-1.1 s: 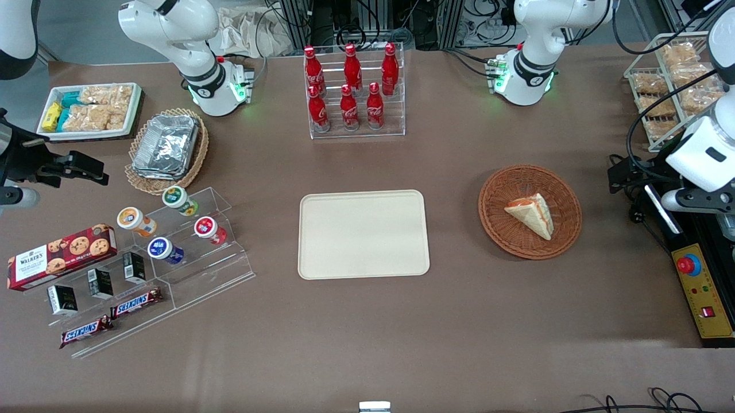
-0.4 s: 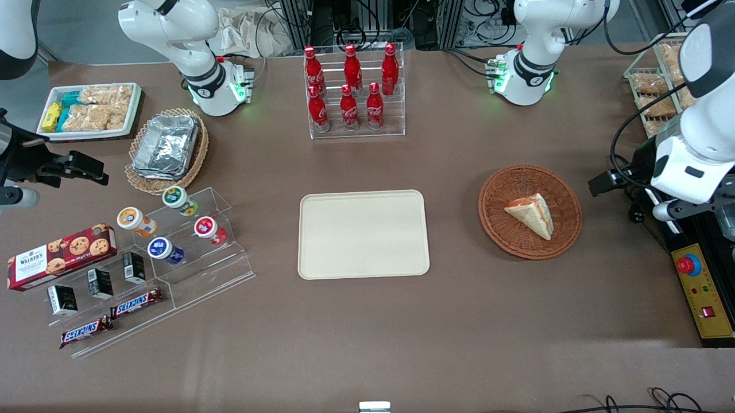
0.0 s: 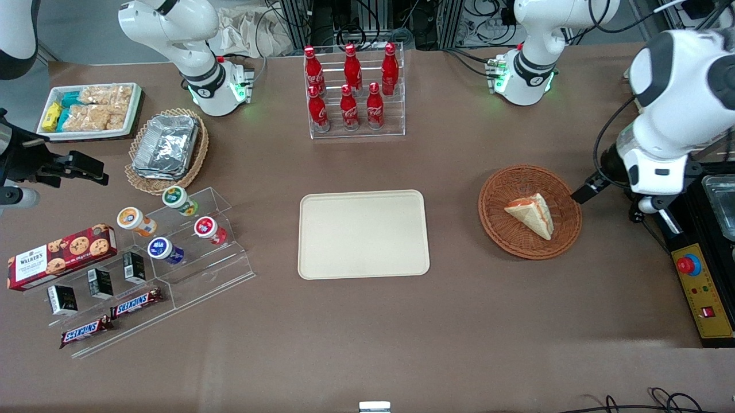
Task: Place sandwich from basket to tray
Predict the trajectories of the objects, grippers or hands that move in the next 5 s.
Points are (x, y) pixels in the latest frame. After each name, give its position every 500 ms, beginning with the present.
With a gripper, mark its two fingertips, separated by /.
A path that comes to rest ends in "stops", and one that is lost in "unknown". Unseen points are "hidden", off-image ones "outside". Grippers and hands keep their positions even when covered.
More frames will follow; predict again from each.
triangular sandwich: (532, 215) (532, 215) (532, 215) (532, 215) (535, 219) (542, 212) (506, 195) (442, 217) (410, 236) (408, 242) (410, 242)
gripper: (577, 200)/(602, 176) (556, 208)/(571, 181) (539, 217)/(551, 191) (532, 219)/(543, 195) (536, 218)/(540, 209) (541, 206)/(546, 201) (504, 182)/(511, 179) (429, 196)/(437, 196) (404, 219)/(411, 218) (407, 227)/(413, 227) (397, 231)/(423, 230)

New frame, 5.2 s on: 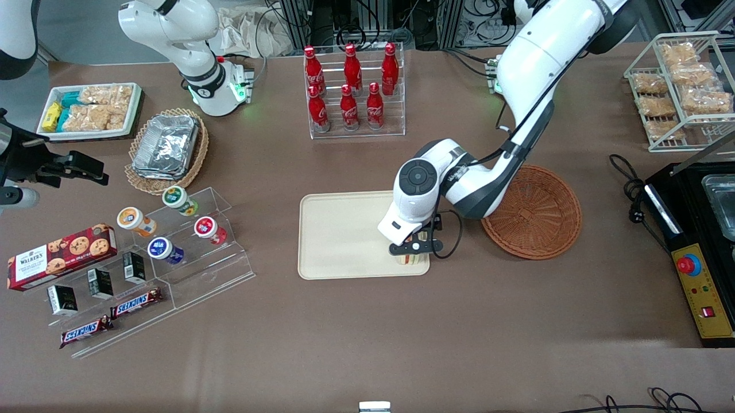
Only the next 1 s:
gripper: (394, 234)/(425, 232) (423, 221)/(462, 212) (527, 188)/(574, 182)

